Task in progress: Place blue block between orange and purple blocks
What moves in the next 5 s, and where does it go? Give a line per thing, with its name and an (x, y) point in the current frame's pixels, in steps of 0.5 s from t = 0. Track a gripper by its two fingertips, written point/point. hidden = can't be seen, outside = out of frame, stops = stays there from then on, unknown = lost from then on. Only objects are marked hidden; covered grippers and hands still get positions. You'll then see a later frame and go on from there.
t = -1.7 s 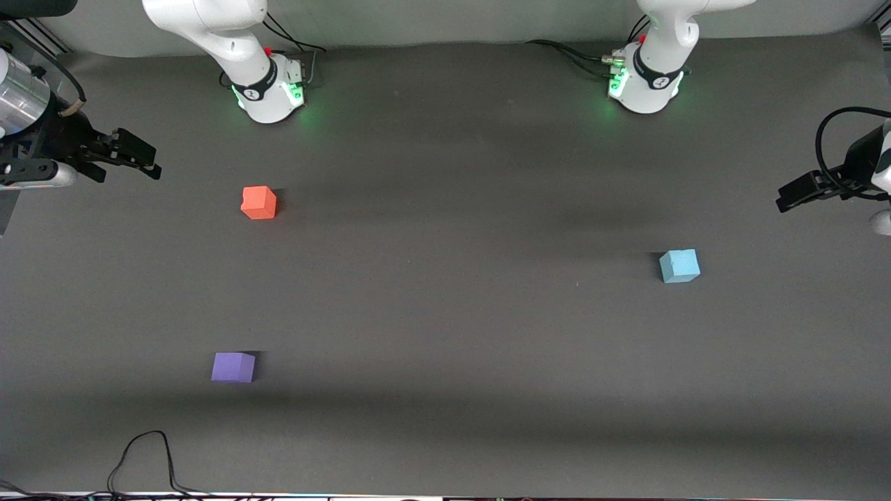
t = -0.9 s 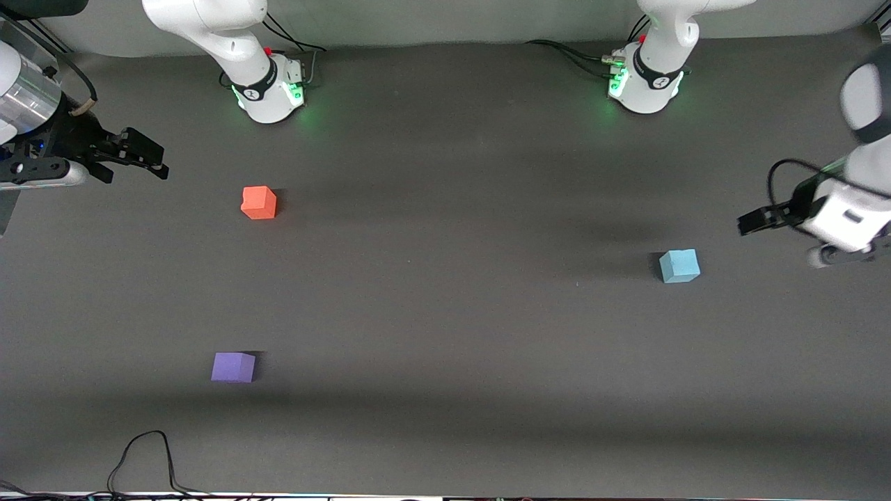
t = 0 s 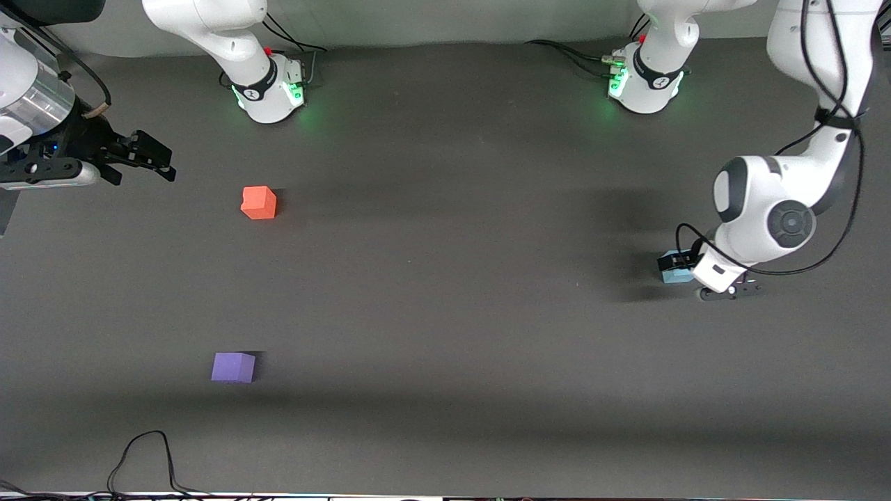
light blue block: (679, 266) (691, 259) (702, 252) (694, 243) (619, 230) (558, 220) hidden (419, 251) stops
robot's left gripper: (665, 267)/(702, 262) (651, 267)/(686, 263) (660, 267)/(682, 265) (712, 228)/(740, 224) (710, 182)/(743, 178) (507, 227)/(536, 218) (417, 250)/(440, 241) (404, 252)/(425, 245) (398, 257)/(431, 246) (458, 285)/(501, 266) (660, 293)/(711, 269)
robot's right gripper: (123, 181)/(172, 177) (128, 178)/(177, 174) (132, 171)/(181, 167) (134, 171)/(183, 167) (130, 174)/(179, 169) (126, 178)/(175, 170) (130, 178)/(178, 169) (129, 177)/(178, 169) (129, 177)/(177, 169) (141, 175)/(187, 165) (170, 172)/(217, 162)

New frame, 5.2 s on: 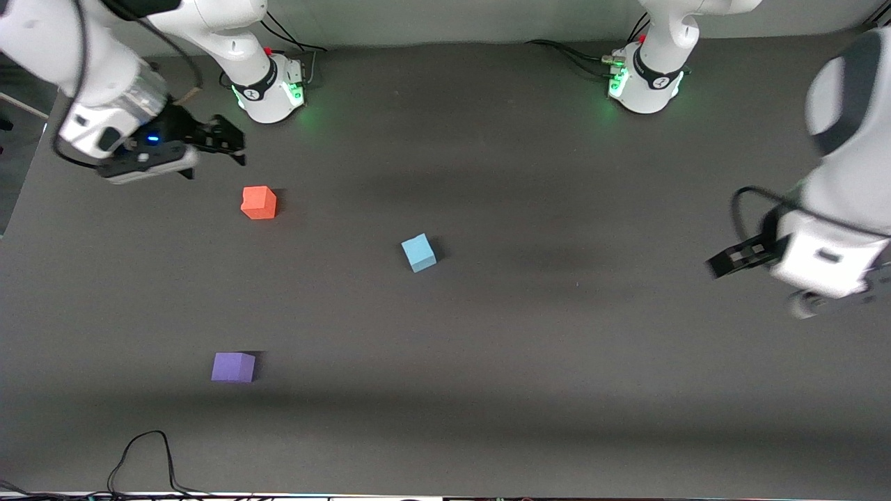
light blue block: (419, 253) (419, 253) (419, 253) (419, 254) (419, 255) (419, 256) (351, 265) (261, 273) (236, 280) (243, 286) (246, 285)
robot's left gripper: (719, 270)/(776, 250) (824, 227)/(886, 210) (813, 218)/(874, 203) (769, 208)/(827, 195) (766, 195)/(825, 182) (788, 198)/(848, 183) (776, 212)/(834, 199) (774, 207)/(832, 193) (774, 205)/(832, 191) (775, 207)/(832, 192) (775, 197)/(833, 183)
robot's right gripper: (194, 175)/(242, 162) (320, 205)/(363, 182) (389, 250)/(427, 232) (402, 250)/(436, 235) (400, 256)/(433, 244) (408, 257)/(428, 250) (346, 266)/(368, 263) (243, 269)/(266, 269) (221, 276)/(241, 278) (232, 283)/(252, 285) (236, 283)/(255, 285)

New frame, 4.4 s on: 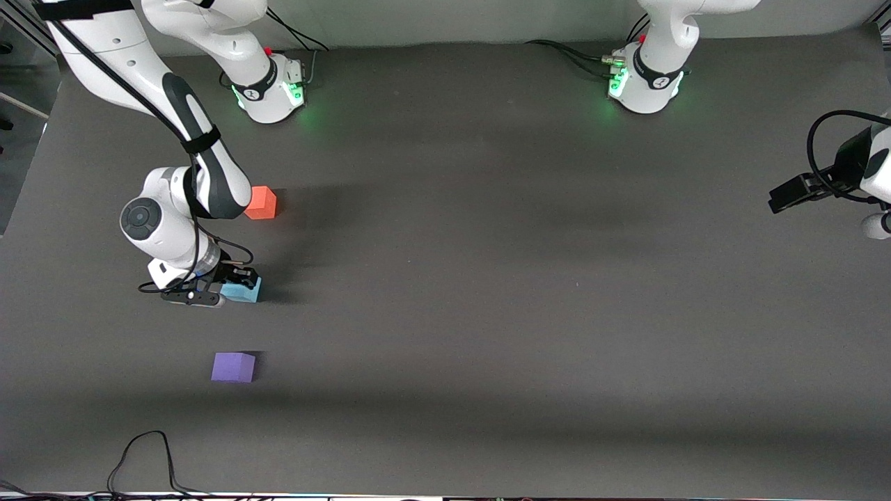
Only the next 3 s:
robot's left gripper: (775, 207)/(832, 193) (777, 202)/(835, 187) (761, 191)/(819, 179) (759, 196)/(817, 184) (758, 197)/(817, 185) (752, 197)/(809, 186) (754, 205)/(811, 194)
robot's right gripper: (231, 283)/(250, 285) (235, 283)/(254, 285) (232, 281)/(260, 284) (215, 276)/(251, 278) (175, 216)/(217, 214) (140, 169)/(186, 167) (136, 161)/(183, 159)

